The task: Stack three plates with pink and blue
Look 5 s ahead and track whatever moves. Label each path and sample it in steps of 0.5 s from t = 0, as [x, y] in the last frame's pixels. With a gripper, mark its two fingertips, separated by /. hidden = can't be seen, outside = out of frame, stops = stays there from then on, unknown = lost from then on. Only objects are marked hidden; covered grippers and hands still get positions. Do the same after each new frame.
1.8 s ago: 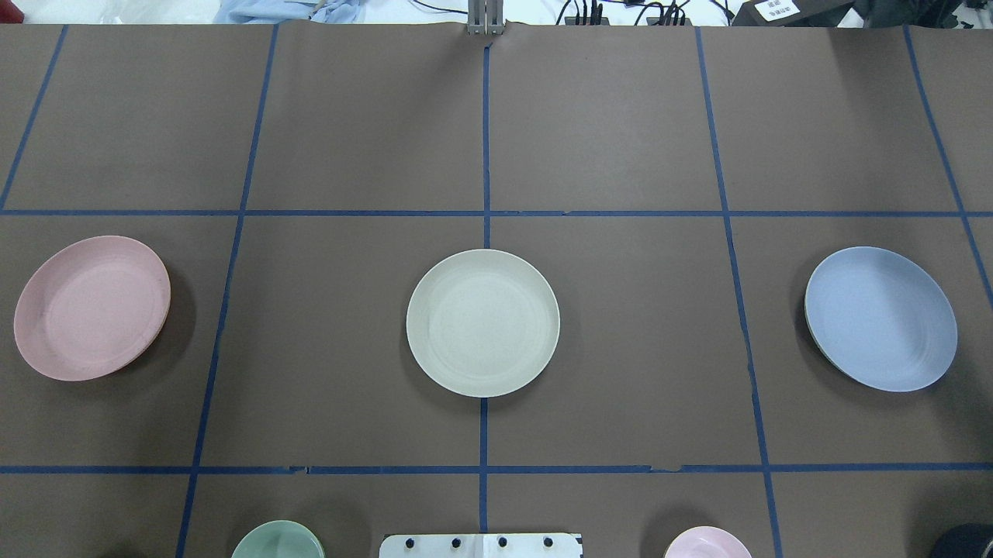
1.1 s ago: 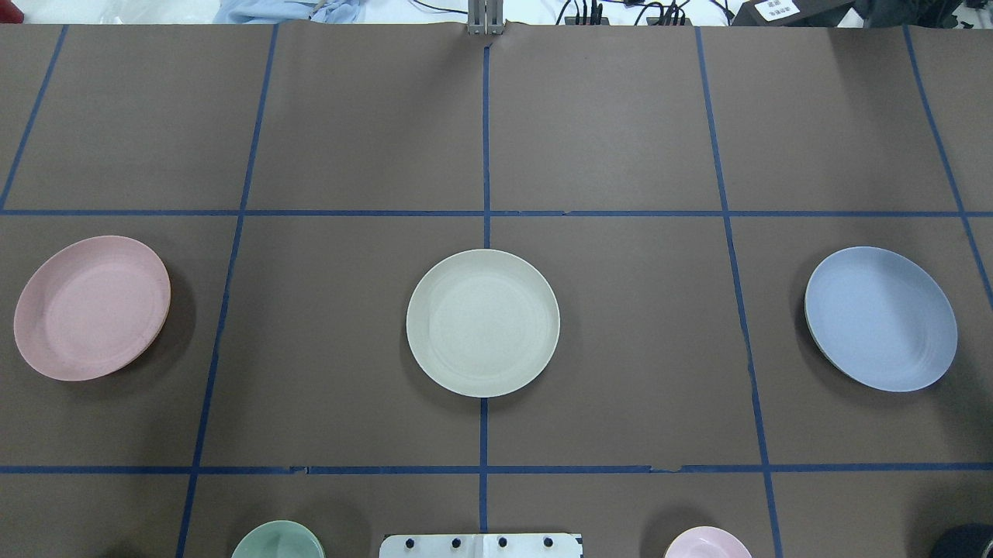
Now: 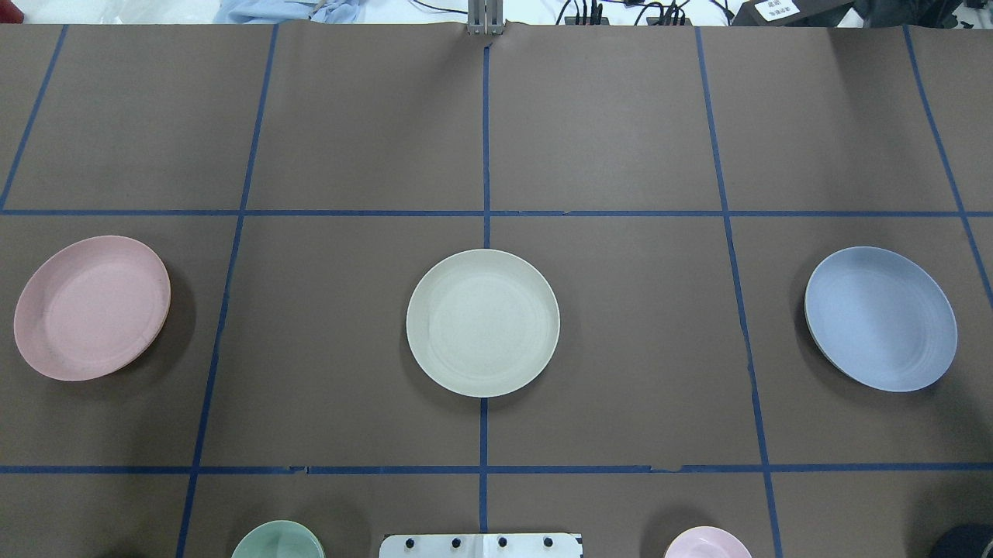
pink plate: [92, 308] [92, 308] [92, 308] [92, 308] [92, 308] [92, 308] [92, 308] [92, 310] [122, 294] [188, 238] [288, 204]
robot's left gripper: outside outside outside outside/[1, 247] [7, 275]/[53, 288] [16, 288]/[56, 300] [23, 287]/[59, 298] [37, 296]/[48, 299] [57, 286]/[61, 287] [121, 223]/[123, 223] [216, 204]/[219, 203]
robot's right gripper: outside outside outside [965, 217]/outside [965, 221]/outside [965, 223]/outside [963, 223]/outside [962, 223]/outside [962, 223]/outside [967, 233]/outside [956, 245]/outside

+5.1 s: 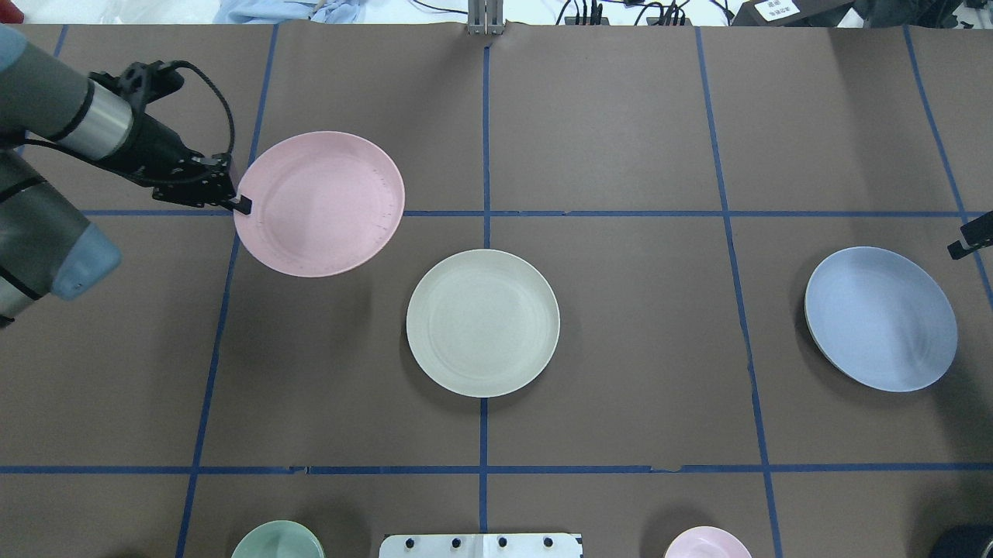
pink plate: [320, 203] [422, 252] [459, 287] [475, 310] [483, 317] stops
blue plate: [881, 318] [881, 318] [881, 318] [881, 318] [881, 318] [881, 318] [881, 318] [881, 318] [881, 318] [881, 318] [856, 306]
robot's left gripper: [251, 212]/[253, 211] [350, 259]/[352, 259] [389, 294]/[392, 294] [401, 315]/[404, 314] [408, 319]/[411, 318] [410, 316]/[413, 316] [407, 313]/[425, 310] [396, 306]/[435, 299] [393, 297]/[432, 289] [392, 293]/[430, 285] [387, 289]/[426, 280]
robot's right gripper: [953, 253]/outside [945, 269]/outside [941, 275]/[990, 273] [938, 277]/[986, 275] [933, 281]/[981, 278] [930, 284]/[977, 281] [923, 291]/[970, 288] [916, 301]/[963, 298] [916, 303]/[961, 299] [915, 303]/[947, 300] [920, 300]/[924, 299]

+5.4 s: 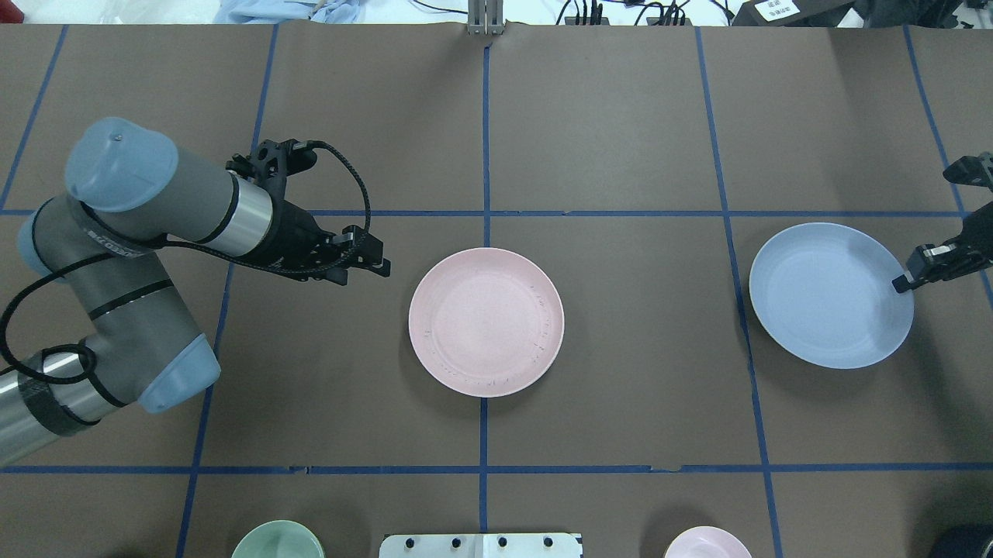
blue plate: [832, 295] [701, 260] [612, 261] [551, 285] [496, 306] [490, 307] [485, 309] [485, 316] stops
robot's left gripper: [348, 277]/[386, 269] [267, 251]/[304, 251] [203, 236]/[240, 241] [197, 233]/[234, 238] [198, 233]/[235, 238] [198, 233]/[235, 237] [197, 233]/[234, 238] [196, 234]/[234, 239] [195, 235]/[232, 240] [141, 222]/[178, 233] [20, 180]/[61, 199]
robot's right gripper: [895, 287]/[897, 287] [785, 259]/[787, 259] [630, 276]/[633, 278] [581, 314]/[584, 315] [570, 326]/[573, 328] [564, 330]/[566, 331] [556, 331]/[559, 332] [555, 332]/[559, 334] [555, 307]/[594, 327] [651, 258]/[699, 282] [800, 246]/[850, 255]

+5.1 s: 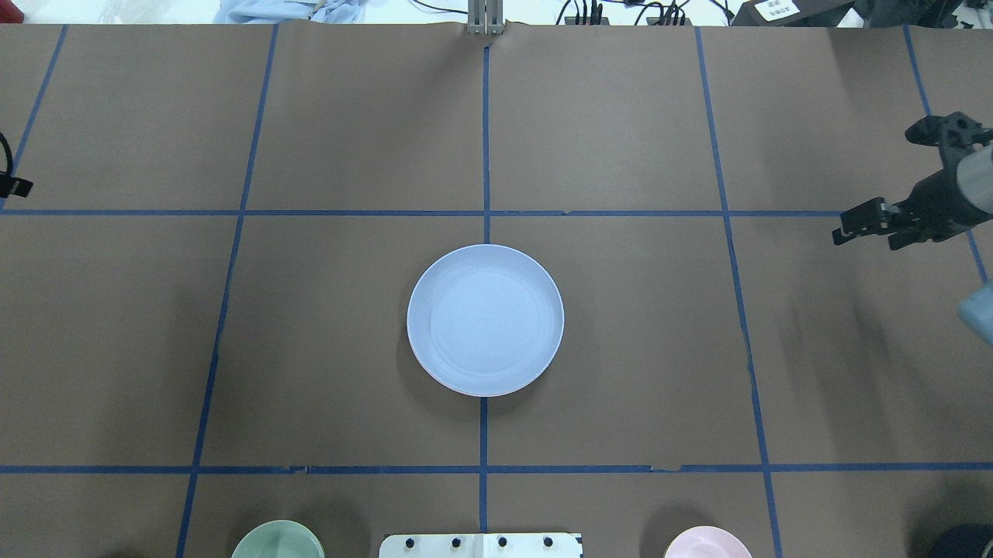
robot's left gripper: outside/[27, 190] outside outside outside outside outside outside outside outside outside outside
robot's right gripper: [837, 239]/[888, 243] [954, 215]/outside outside outside outside outside outside outside outside outside outside

